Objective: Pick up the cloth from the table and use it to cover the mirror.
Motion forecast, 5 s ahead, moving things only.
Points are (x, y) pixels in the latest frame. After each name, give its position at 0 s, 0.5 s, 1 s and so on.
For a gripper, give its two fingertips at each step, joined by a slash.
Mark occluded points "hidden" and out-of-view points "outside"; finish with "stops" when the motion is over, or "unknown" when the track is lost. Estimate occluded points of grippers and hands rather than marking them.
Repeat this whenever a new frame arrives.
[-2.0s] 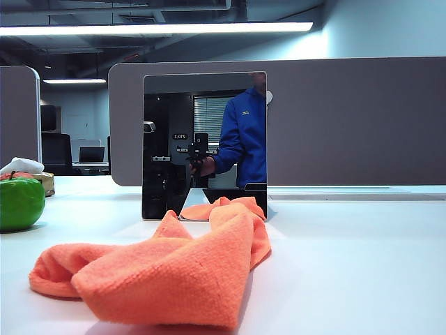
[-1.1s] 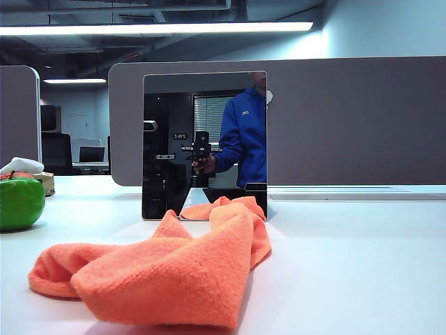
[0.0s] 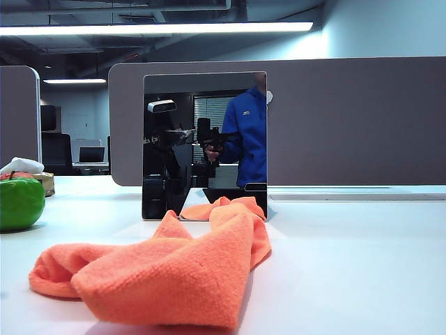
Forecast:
robot's left gripper: outside outside outside outside (15, 3)/(16, 1) (84, 75)/(85, 73) (107, 91)/(108, 88) (75, 135)/(78, 125) (109, 131)/(118, 115) (114, 131)/(125, 119) (115, 131)/(125, 119)
robot's right gripper: outside outside outside (316, 34)/(316, 34) (272, 85)/(272, 86) (264, 88)/(265, 89) (266, 90)/(267, 90) (267, 91)/(267, 91) (254, 137)/(255, 137) (223, 171)/(252, 183) (212, 195)/(245, 208)

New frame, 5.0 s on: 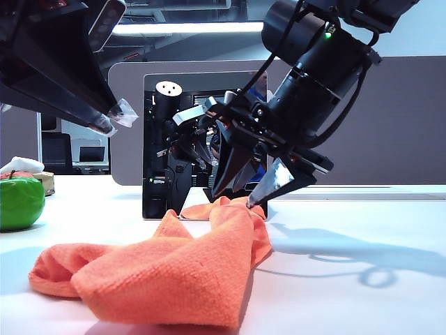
orange cloth: (167, 272) (167, 272) (167, 271) (165, 269) (163, 257) (215, 177) (216, 121) (226, 78) (237, 59) stops
robot's left gripper: (115, 131)/(125, 119) (115, 131)/(125, 119) (114, 132)/(124, 120) (114, 132)/(124, 120) (114, 132)/(124, 120) (114, 132)/(124, 120) (114, 132)/(124, 120) (121, 126)/(134, 110) (174, 43)/(179, 16) outside outside
robot's right gripper: (212, 195)/(245, 207) (215, 187)/(247, 198) (215, 208)/(248, 219) (224, 208)/(226, 208) (211, 179)/(213, 180) (217, 59)/(218, 60) outside outside outside outside outside

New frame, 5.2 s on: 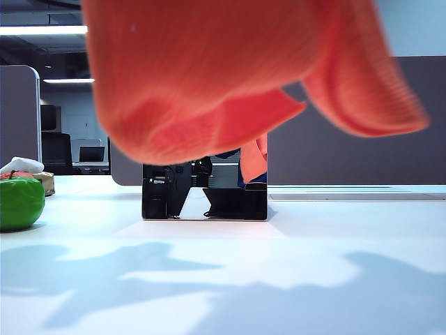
orange cloth: (238, 59) (232, 21) (226, 12) (251, 19) (249, 25) (258, 33) (275, 26) (260, 19) (243, 12) (273, 26) (275, 35)
robot's left gripper: outside outside outside outside outside outside outside (254, 2)/outside (254, 6)/outside (254, 6)/(254, 3) outside

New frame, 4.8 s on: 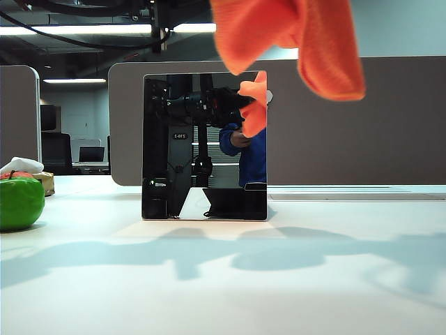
orange cloth: (293, 35) (255, 35) (226, 35) (218, 44) (199, 38) (192, 48) (151, 58) (117, 72) (90, 80) (95, 58) (108, 38)

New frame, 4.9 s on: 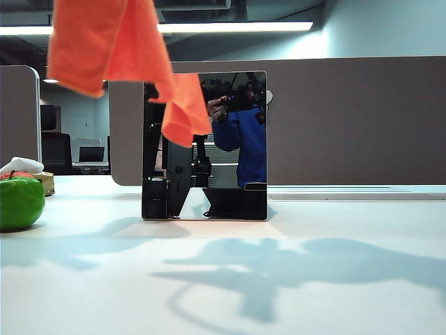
orange cloth: (108, 38) (106, 35) (106, 28) (106, 22) (105, 20) (103, 18) (107, 18) (117, 22) (113, 31) stops
robot's right gripper: outside outside outside/(128, 22) outside/(118, 29) outside/(110, 20) outside/(80, 8) (74, 4)/(75, 5) (122, 21)/(123, 21) outside outside outside

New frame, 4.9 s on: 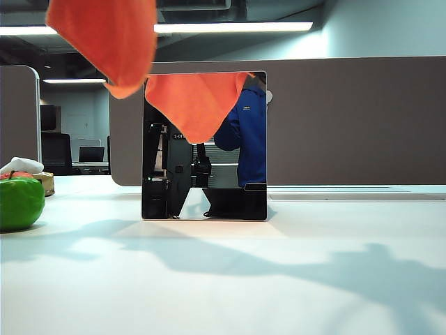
orange cloth: (110, 33) (135, 36) (153, 36) (211, 40) (215, 61) (202, 92) (198, 97) (192, 77) (201, 85) (206, 108) (205, 129)
robot's left gripper: outside outside outside outside outside (129, 2)/(131, 1) (122, 62)/(124, 61) (118, 15)/(120, 15) (124, 41)/(126, 40) (128, 62)/(130, 62) (130, 90)/(132, 90)
robot's right gripper: outside outside outside outside outside outside (295, 6)/(296, 6) outside (299, 13)/(300, 13) (302, 32)/(303, 31) (298, 57)/(299, 57)

